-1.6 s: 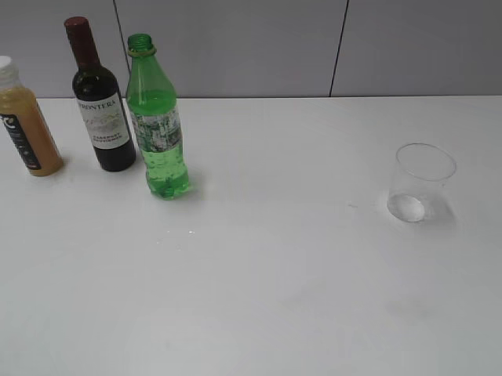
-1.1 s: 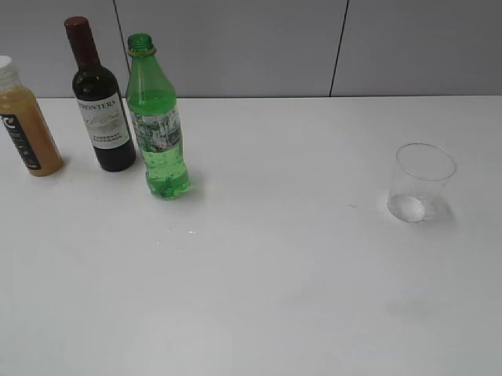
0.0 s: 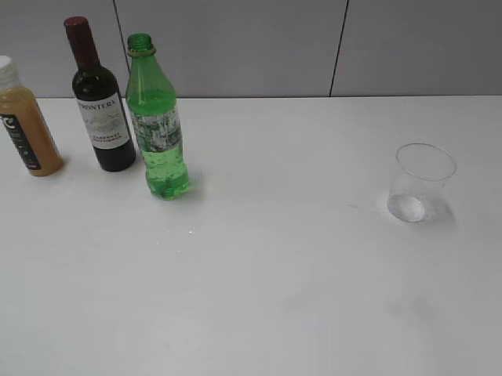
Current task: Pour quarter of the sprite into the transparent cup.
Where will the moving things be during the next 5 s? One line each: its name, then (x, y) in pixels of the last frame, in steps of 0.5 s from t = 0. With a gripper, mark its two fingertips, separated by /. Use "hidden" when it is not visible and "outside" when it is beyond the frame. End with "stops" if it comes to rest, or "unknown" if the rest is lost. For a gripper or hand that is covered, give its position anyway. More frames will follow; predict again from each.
robot's right gripper: outside outside (478, 137)/outside (451, 174)/(500, 168) (426, 222)/(472, 217) (410, 207)/(457, 202) (401, 201)/(446, 197) (394, 202)/(437, 199) (389, 200)/(431, 197) (386, 198)/(427, 194) (385, 196)/(420, 192)

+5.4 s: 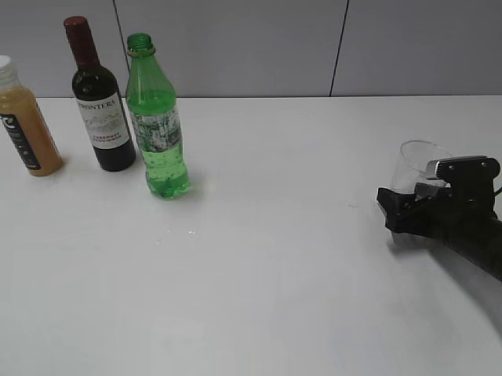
transparent cup: (420, 180) (376, 173) (275, 190) (241, 203) (207, 216) (200, 219) stops
robot's right gripper: (386, 193)/(419, 190) (340, 192)/(364, 173) (238, 224)/(248, 189) (180, 229)/(191, 196) (176, 244)/(187, 213) (177, 252)/(192, 216) (205, 250)/(219, 211) (286, 199)/(308, 168) (391, 124)/(432, 112) (436, 110)/(482, 106) (475, 95)/outside

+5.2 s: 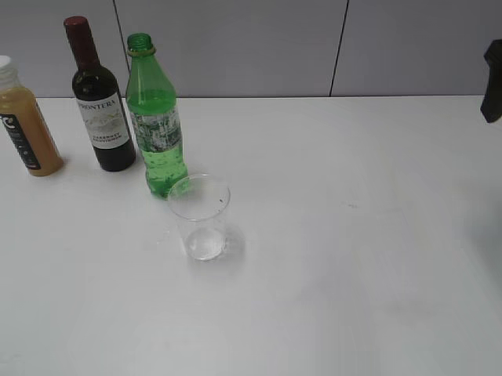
robot's left gripper: outside outside outside outside outside outside outside outside outside (52, 65)/(98, 81) (78, 96)/(113, 114)
robot's right gripper: (487, 112)/outside outside outside outside outside stops

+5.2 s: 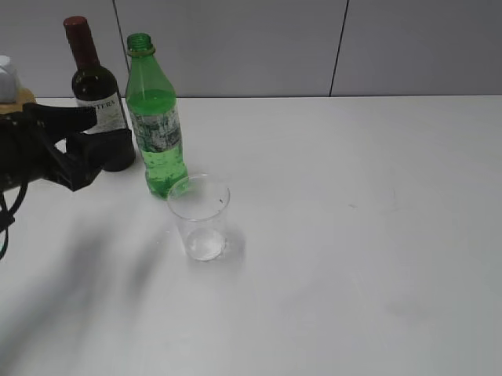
green Sprite bottle: (156, 123) (156, 123) (156, 120) (158, 119) (161, 117) (162, 116) (147, 119) (111, 127) (75, 136) (82, 143) (89, 150)
robot's left gripper: (93, 113)/(124, 133) (106, 116)/(138, 136) (129, 114)/(159, 133) (149, 112)/(179, 130) (168, 111)/(196, 129) (173, 112)/(195, 126) (157, 114)/(180, 124) (127, 114)/(158, 124) (75, 137)/(112, 142) (88, 156)/(124, 165) (79, 152)/(115, 169)

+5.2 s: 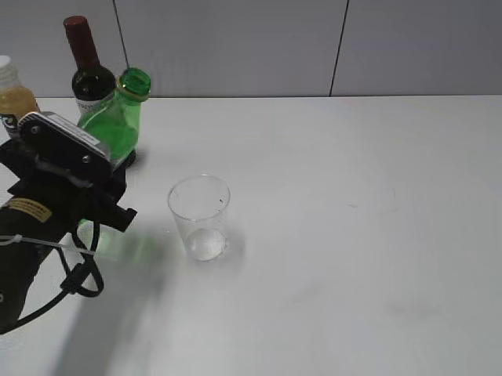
green Sprite bottle: (92, 153) (87, 153) (83, 153) (79, 155) (78, 159) (78, 162) (75, 159) (73, 155) (77, 147) (74, 136) (70, 125)
robot's left gripper: (85, 142)/(119, 164) (76, 130)/(108, 155) (75, 128)/(101, 158) (70, 134)/(90, 166) (69, 134)/(85, 167) (71, 134)/(82, 167) (69, 130)/(77, 164) (64, 127)/(73, 160) (63, 127)/(90, 156) (64, 135)/(103, 146) (68, 130)/(105, 133)

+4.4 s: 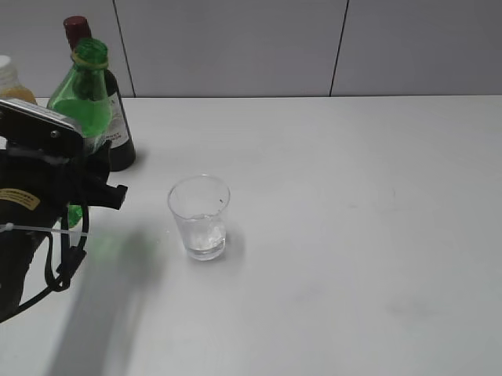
green Sprite bottle: (75, 137) (68, 128) (102, 98) (129, 106) (150, 124) (148, 125) stops
robot's left gripper: (64, 134)/(103, 148) (65, 133)/(102, 135) (102, 91)/(133, 99) (146, 96)/(173, 106) (155, 120)/(180, 130) (151, 116)/(184, 129) (136, 128)/(172, 142) (102, 151)/(142, 164) (32, 123)/(78, 136) outside outside

